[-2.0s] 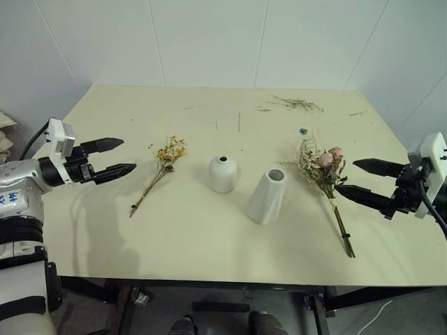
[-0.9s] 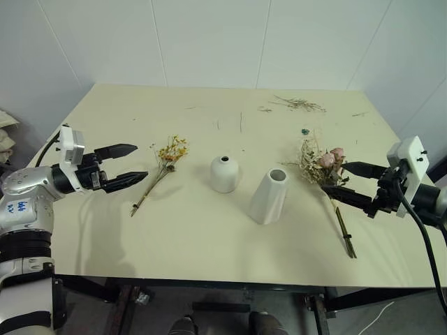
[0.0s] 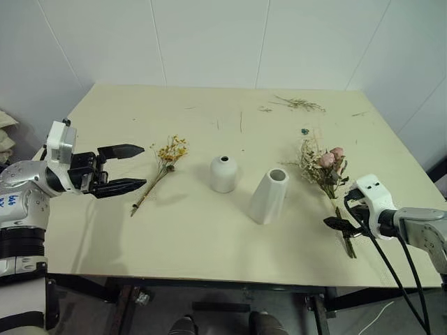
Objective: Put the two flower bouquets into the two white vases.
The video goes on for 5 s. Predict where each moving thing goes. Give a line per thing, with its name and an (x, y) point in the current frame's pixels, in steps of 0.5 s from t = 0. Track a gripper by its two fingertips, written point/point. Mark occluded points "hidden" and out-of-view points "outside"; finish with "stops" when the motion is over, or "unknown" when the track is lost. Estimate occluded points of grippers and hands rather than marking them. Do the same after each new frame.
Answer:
pink rose bouquet: (327, 183) (327, 183) (338, 132) (349, 65) (307, 38) (286, 50) (284, 59) (277, 67) (271, 82) (264, 102) (266, 112)
left gripper: (145, 149)/(147, 181) (145, 151)/(145, 183) (150, 151)/(150, 182) (156, 150)/(156, 181) (156, 144)/(155, 177) (145, 141)/(146, 172) (146, 141)/(146, 172) (146, 143)/(146, 174) (144, 143)/(145, 174) (145, 144)/(146, 174) (147, 143)/(150, 173)
right gripper: (346, 210)/(323, 221) (341, 213)/(323, 218) (345, 170)/(334, 174) (348, 118)/(341, 121) (302, 90)/(291, 93) (277, 106)/(268, 110) (275, 121)/(267, 125) (270, 129)/(261, 133) (269, 142)/(261, 146) (272, 149)/(256, 156) (285, 170)/(274, 192)

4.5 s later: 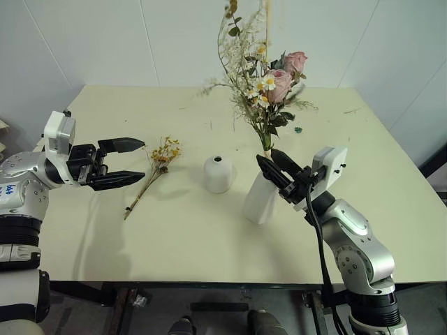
pink rose bouquet: (264, 102) (266, 112) (268, 122) stops
yellow dried flower bouquet: (161, 172) (161, 172) (161, 172) (161, 172) (161, 172) (162, 170) (172, 120) (181, 55) (176, 40) (175, 42) (196, 46)
left gripper: (145, 144)/(146, 174) (147, 143)/(150, 173) (149, 142)/(154, 171) (147, 158)/(159, 176) (150, 179)/(161, 188) (152, 183)/(157, 187) (166, 145)/(169, 148) (183, 93)/(186, 96) (187, 71)/(190, 74) (190, 71)/(193, 73) (205, 75)/(208, 78)
right gripper: (272, 149)/(256, 156) (285, 170)/(274, 192) (298, 191)/(292, 228) (288, 190)/(286, 231) (283, 191)/(281, 232) (285, 191)/(282, 231) (299, 191)/(294, 227) (317, 188)/(308, 219) (322, 175)/(312, 201) (317, 160)/(306, 182) (309, 162)/(300, 186)

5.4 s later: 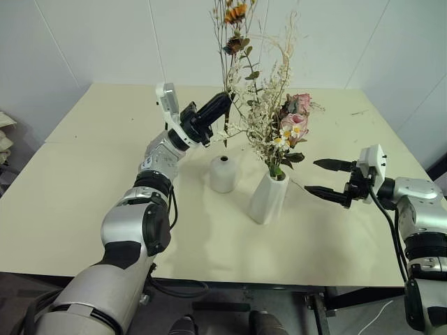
yellow dried flower bouquet: (232, 59) (236, 67) (237, 75) (237, 77) (234, 80) (241, 95) (243, 102) (244, 106) (243, 112) (238, 118) (237, 119)
left gripper: (229, 92)/(233, 96) (233, 100)/(236, 103) (234, 108)/(237, 111) (235, 111)/(238, 114) (233, 114)/(236, 117) (235, 127)/(238, 130) (236, 133)/(238, 135) (236, 134)/(239, 137) (234, 139)/(237, 142) (225, 136)/(239, 151) (202, 136)/(213, 159)
right gripper: (313, 162)/(304, 187) (314, 166)/(305, 192) (316, 167)/(306, 192) (317, 166)/(306, 191) (317, 166)/(307, 192) (315, 166)/(306, 190) (315, 151)/(306, 176) (321, 139)/(313, 166) (321, 140)/(314, 167) (326, 141)/(319, 169) (336, 141)/(329, 168)

